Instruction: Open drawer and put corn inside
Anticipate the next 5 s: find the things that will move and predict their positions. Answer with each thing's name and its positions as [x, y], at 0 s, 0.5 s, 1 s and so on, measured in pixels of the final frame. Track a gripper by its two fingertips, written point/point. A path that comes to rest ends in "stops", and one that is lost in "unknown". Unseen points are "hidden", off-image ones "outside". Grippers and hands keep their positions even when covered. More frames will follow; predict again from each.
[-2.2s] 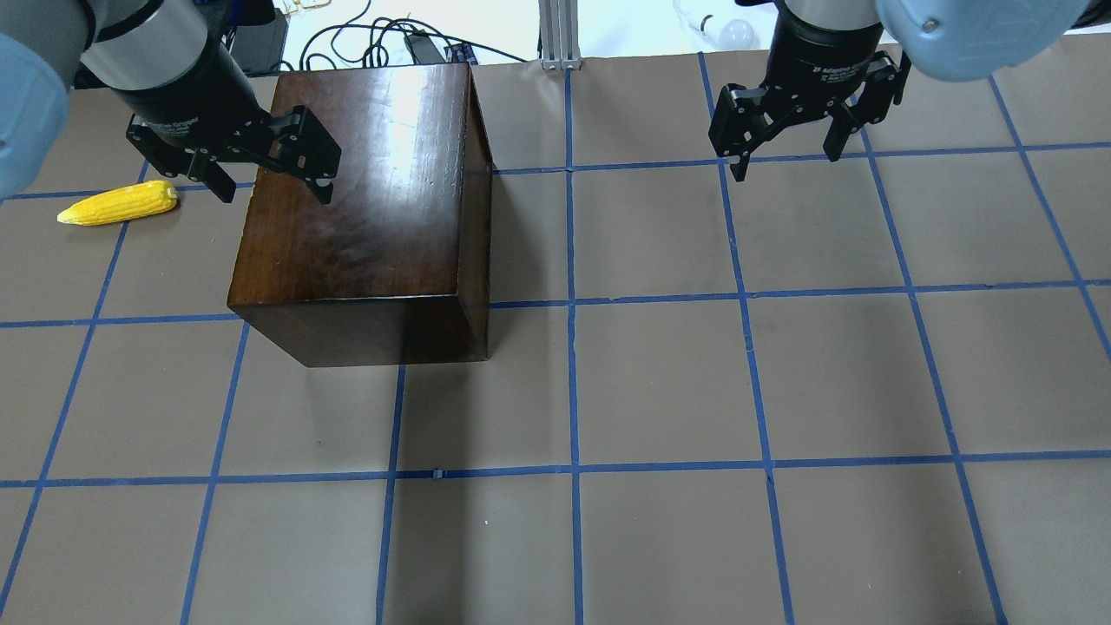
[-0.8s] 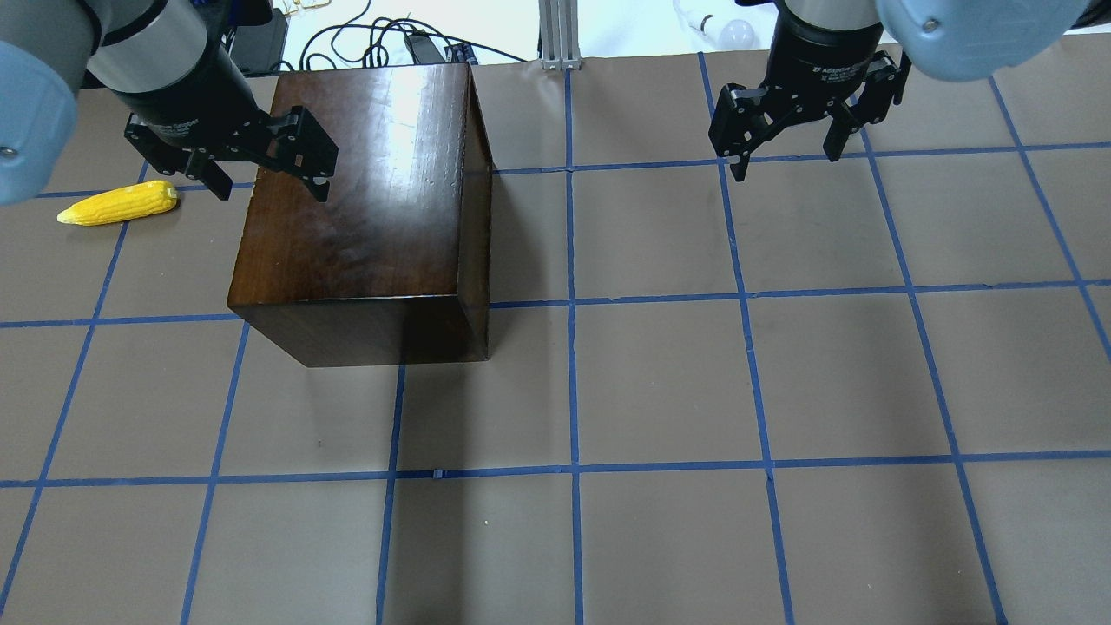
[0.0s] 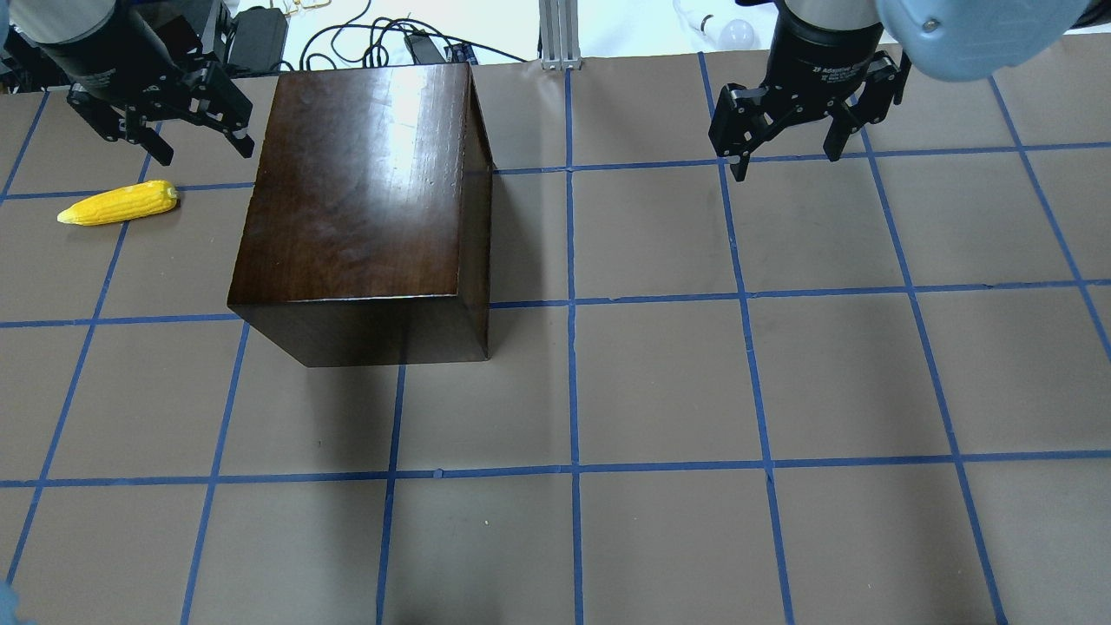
robot's left gripper: [177, 160]/[252, 153] [144, 180]/[204, 171] [174, 198]/[224, 184] [196, 207]/[242, 191] [210, 209]/[253, 194] [218, 215]/[259, 200] [224, 223]/[266, 208] [229, 228]/[269, 213] [221, 226]/[263, 210] [215, 223]/[257, 207] [196, 228]/[240, 214]

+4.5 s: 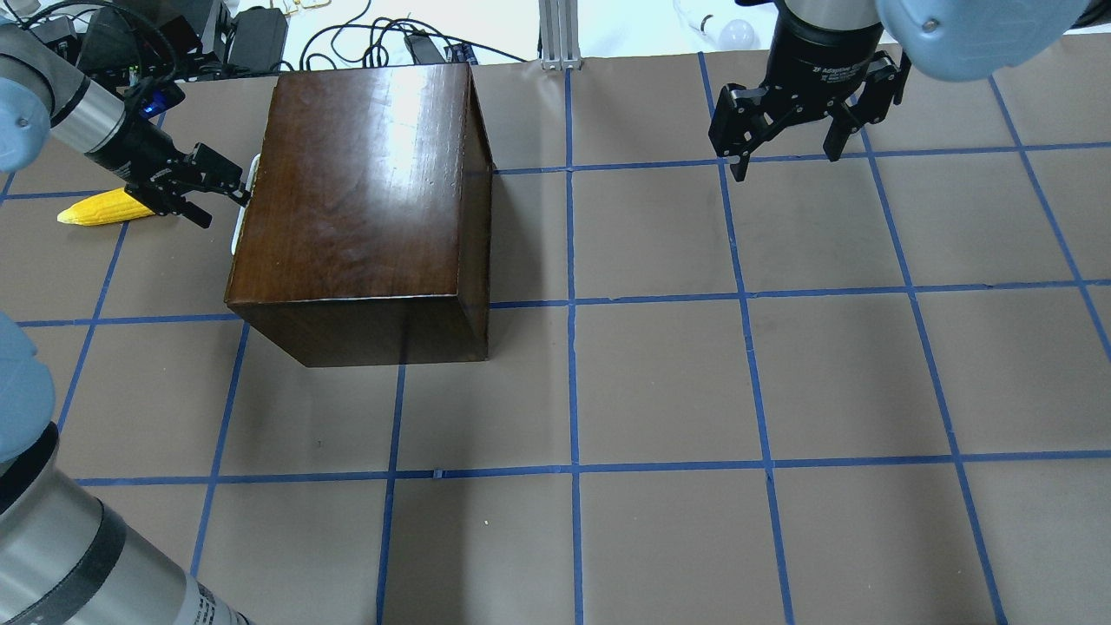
wooden drawer: [333, 215] [319, 215] [304, 215] [290, 215] [269, 216] [254, 217] stops
robot's left gripper: [214, 223]/[256, 207] [195, 228]/[239, 214] [184, 228]/[230, 214] [153, 233]/[200, 219] [131, 233]/[179, 219] [118, 231]/[167, 217] [94, 214]/[146, 203] [59, 188]/[107, 203] [70, 176]/[104, 210] [93, 171]/[109, 213] [117, 180]/[120, 224]

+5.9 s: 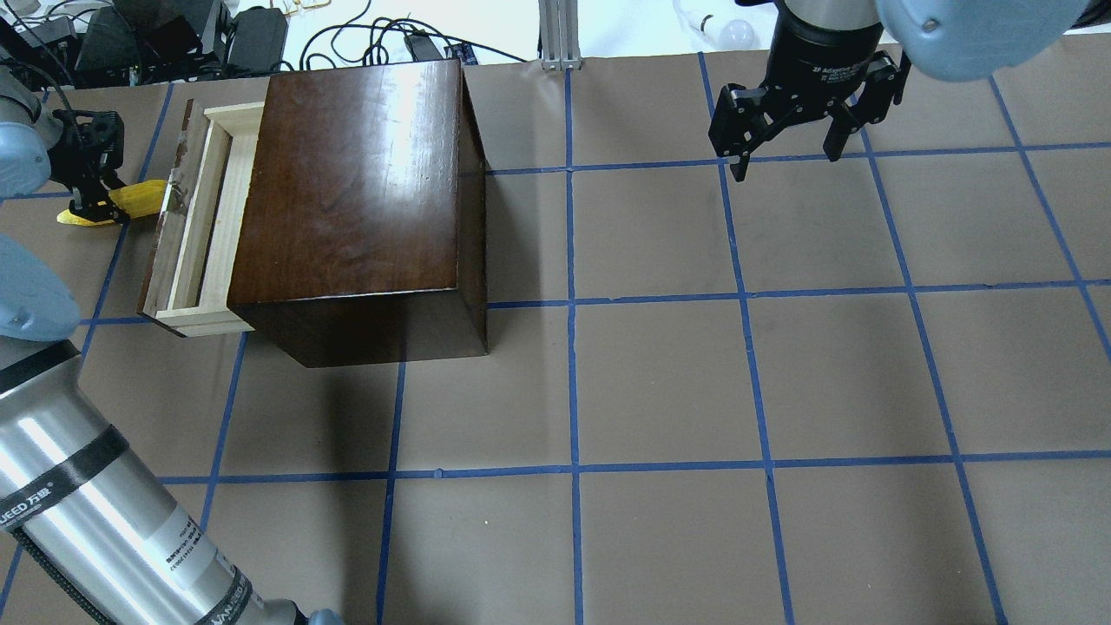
yellow corn cob: [122, 203] [111, 195] [82, 177] [52, 144] [78, 126] [146, 129] [192, 153] [206, 175] [211, 196] [213, 215] [218, 225]
robot's left gripper: [125, 190]/[125, 221] [120, 190]/[120, 210] [88, 175]/[92, 195] [50, 143]/[59, 153] [71, 121]/[88, 125] [138, 122]/[158, 120] [196, 160]/[216, 157] [208, 185]/[227, 182] [208, 202]/[227, 199] [195, 200]/[228, 197] [166, 188]/[227, 181]

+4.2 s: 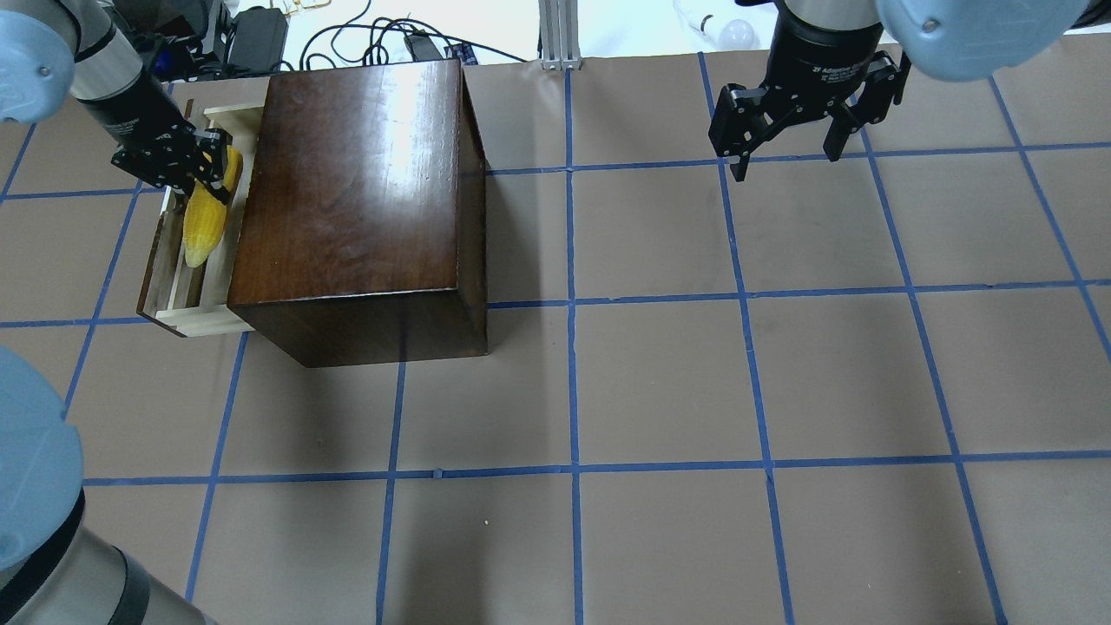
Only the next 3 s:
robot's left gripper: [206, 204]/[224, 201] [177, 194]/[232, 188] [155, 177]/[220, 170] [161, 139]/[239, 130] [268, 150]/[353, 147] [264, 200]/[350, 197] [231, 197]/[320, 191]

